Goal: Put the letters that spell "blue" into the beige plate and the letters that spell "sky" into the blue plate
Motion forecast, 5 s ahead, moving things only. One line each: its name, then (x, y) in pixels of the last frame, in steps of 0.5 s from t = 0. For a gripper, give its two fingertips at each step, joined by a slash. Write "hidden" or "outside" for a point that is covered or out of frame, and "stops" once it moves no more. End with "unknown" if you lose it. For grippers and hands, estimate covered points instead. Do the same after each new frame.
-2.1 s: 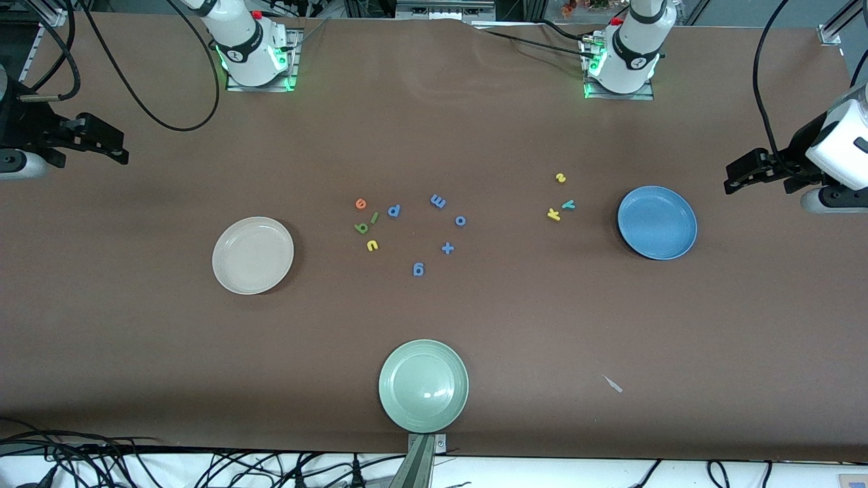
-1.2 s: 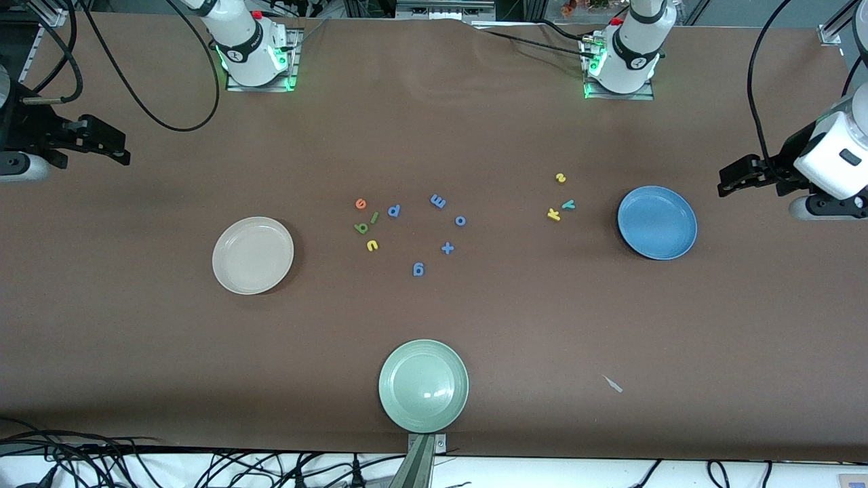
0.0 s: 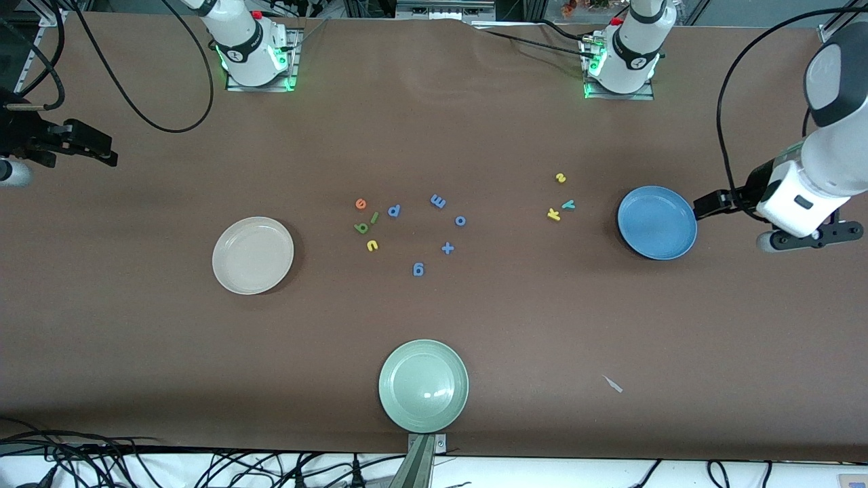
robot's left gripper: (697, 214)/(745, 207) (662, 232)/(704, 221) (606, 238)/(639, 218) (566, 240)/(586, 218) (553, 238)/(567, 216) (549, 227)/(560, 205) (548, 226)/(558, 206) (547, 226)/(554, 211) (550, 222)/(553, 215) (588, 228)/(591, 220) (647, 235)/(652, 227)
robot's right gripper: (59, 162)/(115, 161) (59, 162)/(116, 161) (64, 163)/(121, 161) (62, 162)/(119, 160) (67, 162)/(125, 159) (81, 166)/(138, 161) (107, 183)/(159, 177) (179, 221)/(226, 216) (264, 243)/(305, 243) (297, 235)/(333, 238) (327, 211)/(360, 217)

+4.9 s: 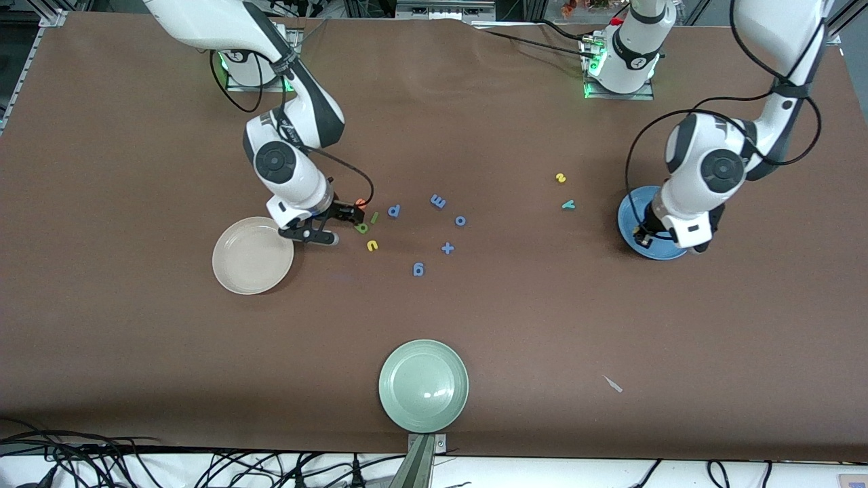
orange letter e: (361, 203) (361, 203) (361, 203) (361, 203) (358, 205) (341, 212) (302, 225) (271, 245) hidden (271, 245) (271, 245)
robot's left gripper: (638, 236)/(641, 229) (648, 236)/(658, 219) (608, 235)/(620, 212) (585, 229)/(591, 205) (568, 221)/(574, 199) (561, 215)/(566, 194) (562, 213)/(567, 194) (563, 209)/(566, 199) (567, 207)/(567, 204) (580, 215)/(580, 212) (603, 222)/(603, 219)
robot's right gripper: (320, 217)/(354, 223) (342, 200)/(375, 205) (339, 199)/(370, 204) (343, 201)/(370, 205) (353, 204)/(365, 206) (334, 209)/(345, 211) (293, 222)/(306, 223) (243, 233)/(259, 233) (250, 235)/(276, 235) (316, 232)/(340, 235) (344, 233)/(367, 237)

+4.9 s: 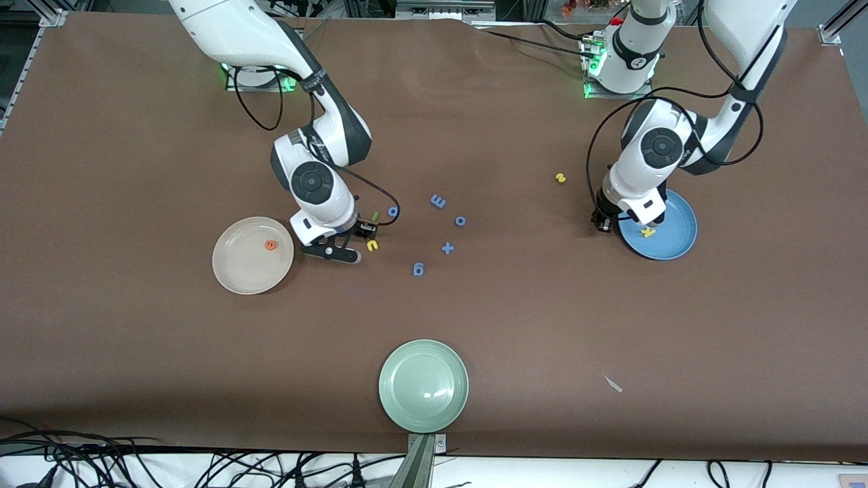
robot's left gripper: (594, 220)/(594, 217) (640, 224)/(640, 221) (651, 215)/(654, 209) (644, 221)/(652, 203) (600, 207)/(609, 190) (569, 191)/(581, 176) (562, 186)/(575, 172) (557, 182)/(570, 169) stops
robot's right gripper: (340, 233)/(364, 238) (343, 230)/(366, 236) (345, 227)/(367, 233) (349, 228)/(366, 232) (350, 229)/(363, 232) (296, 240)/(310, 242) (256, 247)/(274, 248) (272, 242)/(299, 245) (335, 226)/(360, 233) (362, 217)/(384, 225) (362, 215)/(381, 222)

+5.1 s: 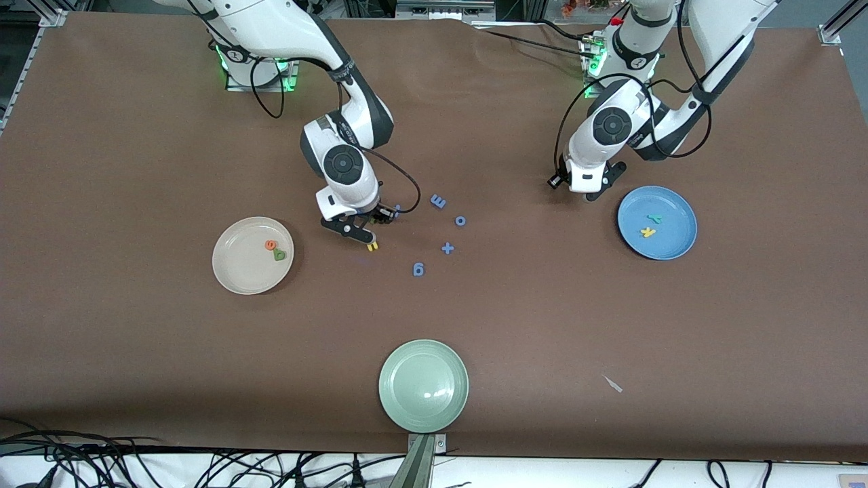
robot's left gripper: (555, 181)/(565, 172) (556, 182)/(565, 173) (558, 181)/(563, 176) (588, 192)/(594, 186) (651, 211)/(656, 205) (647, 210)/(655, 203) (658, 229)/(679, 206) (714, 258)/(738, 229) (741, 263)/(769, 232) (737, 228)/(778, 201) (750, 191)/(793, 174)
robot's right gripper: (362, 214)/(379, 221) (363, 211)/(369, 214) (361, 215)/(364, 216) (354, 210)/(370, 216) (357, 211)/(373, 216) (364, 214)/(367, 215) (317, 225)/(321, 226) (245, 245)/(248, 245) (242, 244)/(269, 246) (315, 232)/(341, 238) (352, 234)/(376, 241)

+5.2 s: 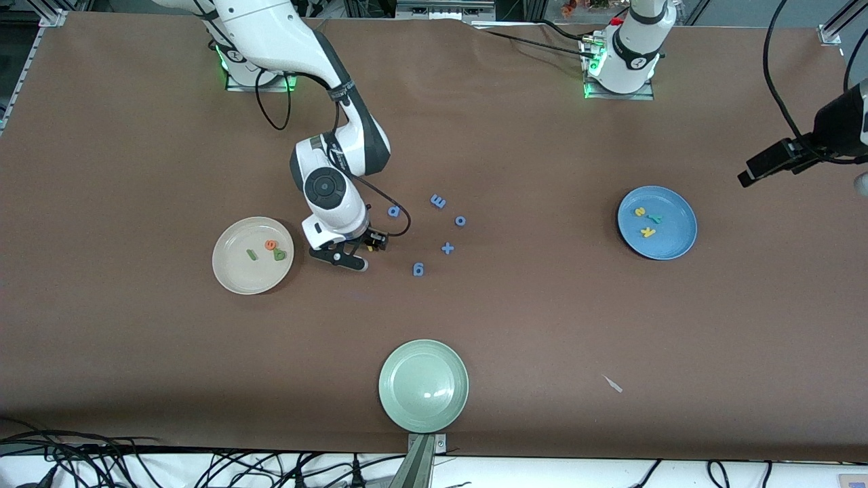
yellow letter u: (372, 245) hidden hidden hidden hidden hidden hidden hidden hidden (267, 253) (267, 253)
robot's left gripper: (743, 181)/(789, 169) (732, 167)/(784, 162) (745, 165)/(801, 163) (743, 160)/(802, 158) stops
robot's right gripper: (351, 240)/(375, 247) (354, 245)/(378, 252) (358, 246)/(378, 252) (359, 248)/(369, 251) (304, 254)/(316, 256) (249, 252)/(264, 253) (246, 253)/(282, 253) (210, 255)/(255, 255) (185, 232)/(235, 230) (115, 185)/(168, 183) (101, 163)/(156, 162)

